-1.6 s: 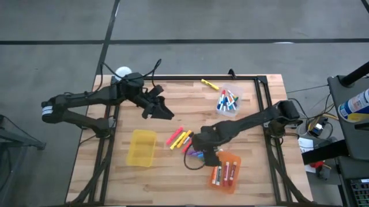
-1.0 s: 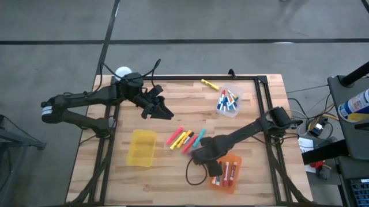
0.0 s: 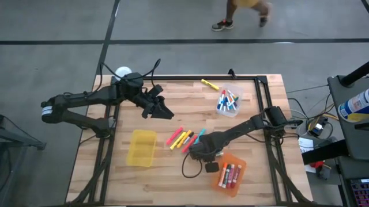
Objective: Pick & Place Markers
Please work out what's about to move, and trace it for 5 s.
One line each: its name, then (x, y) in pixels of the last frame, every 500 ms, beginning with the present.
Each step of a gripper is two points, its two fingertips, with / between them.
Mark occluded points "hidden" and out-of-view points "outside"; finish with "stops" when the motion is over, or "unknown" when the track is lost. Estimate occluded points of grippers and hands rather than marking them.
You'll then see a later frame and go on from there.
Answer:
green dry-erase marker: (213, 158) (216, 157) (219, 156) (219, 156) (217, 155) (215, 155) hidden hidden hidden hidden (229, 172)
robot's right gripper: (206, 158)/(205, 157) (201, 155)/(201, 155) (206, 162)/(206, 159) (212, 164)/(211, 158) (214, 161)/(213, 156) (213, 158)/(212, 156) (207, 155)/(207, 154) (226, 174)/(225, 172) (232, 177)/(230, 173) (230, 166)/(229, 160) (216, 122)/(219, 118)

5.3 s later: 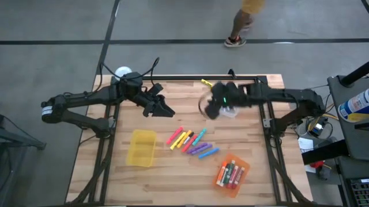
yellow highlighter: (210, 85) (210, 85) (210, 85) (210, 84) (211, 84) (210, 83) (209, 79) (206, 74) (195, 78) (181, 84) (173, 88)
robot's left gripper: (174, 113)/(173, 115) (173, 107)/(171, 109) (172, 105)/(170, 106) (173, 103)/(170, 104) (173, 101)/(170, 102) (173, 101)/(170, 102) (173, 101)/(170, 102) (173, 102)/(171, 103) (175, 87)/(174, 89) (174, 81)/(175, 83) (175, 83)/(175, 85)
robot's right gripper: (208, 101)/(211, 98) (211, 84)/(214, 81) (210, 83)/(213, 80) (207, 83)/(211, 80) (210, 86)/(213, 84) (210, 87)/(211, 86) (210, 81)/(211, 80) (207, 74)/(208, 73) (197, 83)/(197, 82) (181, 91)/(182, 90) (171, 92)/(173, 91)

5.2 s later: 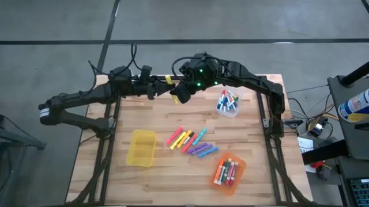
yellow highlighter: (172, 90) (162, 96) (149, 111) (138, 135) (140, 146) (143, 147) (146, 148) stops
robot's left gripper: (175, 83)/(175, 84) (171, 80)/(171, 81) (150, 107)/(151, 107) (141, 135)/(142, 135) (142, 144)/(144, 144) (144, 142)/(148, 143) (147, 141)/(151, 142) (156, 130)/(158, 133) (162, 120)/(161, 123) (162, 112)/(159, 115) (162, 110)/(159, 112)
robot's right gripper: (172, 94)/(173, 93) (174, 105)/(177, 101) (178, 109)/(183, 104) (179, 107)/(184, 102) (179, 108)/(184, 102) (182, 113)/(187, 107) (187, 124)/(189, 117) (202, 141)/(201, 133) (208, 152)/(206, 145) (210, 156)/(208, 149) (210, 156)/(208, 150)

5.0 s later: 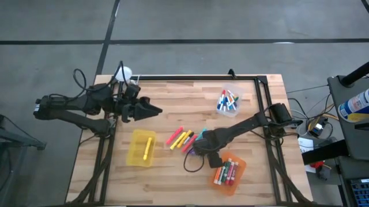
blue highlighter: (208, 152) hidden (186, 144) (172, 124) (166, 115) (165, 112) (158, 118) (153, 126) (151, 135) (150, 145) (148, 151)
robot's left gripper: (162, 110)/(159, 112) (163, 110)/(160, 113) (163, 109)/(160, 115) (164, 108)/(163, 115) (165, 106)/(164, 113) (166, 108)/(166, 111) (166, 108)/(166, 110) (151, 125)/(152, 126) (138, 143)/(140, 144) (140, 145)/(144, 146) (147, 144)/(150, 145)
robot's right gripper: (210, 156)/(208, 150) (203, 151)/(203, 149) (188, 146)/(187, 145) (174, 127)/(175, 125) (169, 120)/(169, 118) (168, 118)/(169, 116) (170, 121)/(171, 116) (180, 124)/(182, 117) (180, 122)/(182, 115) (182, 124)/(184, 117) (190, 133)/(191, 125)

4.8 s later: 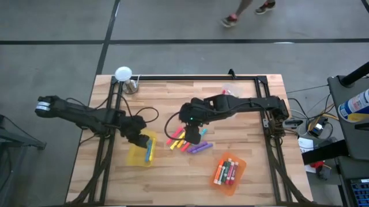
purple highlighter: (202, 148) (202, 148) (202, 148) (199, 148) (195, 147) (191, 146) (178, 133) (163, 117) (163, 118) (162, 118) (146, 134)
robot's left gripper: (143, 146)/(147, 148) (153, 136)/(156, 139) (157, 123)/(158, 126) (156, 120)/(157, 123) (157, 119)/(157, 123) (157, 116)/(158, 121) (158, 112)/(159, 117) (159, 112)/(160, 118) (162, 115)/(162, 116) (159, 115)/(160, 116) (143, 127)/(143, 128)
robot's right gripper: (184, 128)/(186, 121) (198, 139)/(198, 132) (210, 149)/(209, 145) (211, 148)/(211, 144) (211, 149)/(210, 146) (204, 150)/(204, 148) (185, 142)/(185, 140) (172, 125)/(173, 122) (172, 124)/(172, 121) (173, 126)/(174, 119) (180, 132)/(181, 122)

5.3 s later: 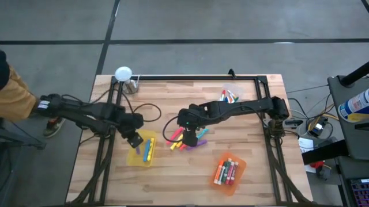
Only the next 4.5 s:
purple highlighter: (137, 144) (138, 150) (140, 154) stops
purple highlighter: (197, 145) (197, 145) (197, 145) (197, 145) (197, 145) (195, 146) (178, 141) (171, 129) (167, 125) (165, 123)
robot's left gripper: (136, 140)/(137, 142) (135, 146)/(137, 148) (143, 143)/(146, 146) (155, 126)/(157, 129) (158, 119)/(159, 123) (158, 119)/(159, 123) (158, 117)/(160, 121) (161, 119)/(163, 123) (162, 122)/(163, 125) (163, 122)/(164, 124)
robot's right gripper: (183, 133)/(185, 124) (185, 134)/(186, 125) (188, 137)/(190, 128) (200, 147)/(199, 139) (204, 149)/(203, 141) (203, 149)/(203, 147) (188, 147)/(188, 145) (173, 132)/(173, 130) (171, 127)/(171, 125) (171, 127)/(171, 125)

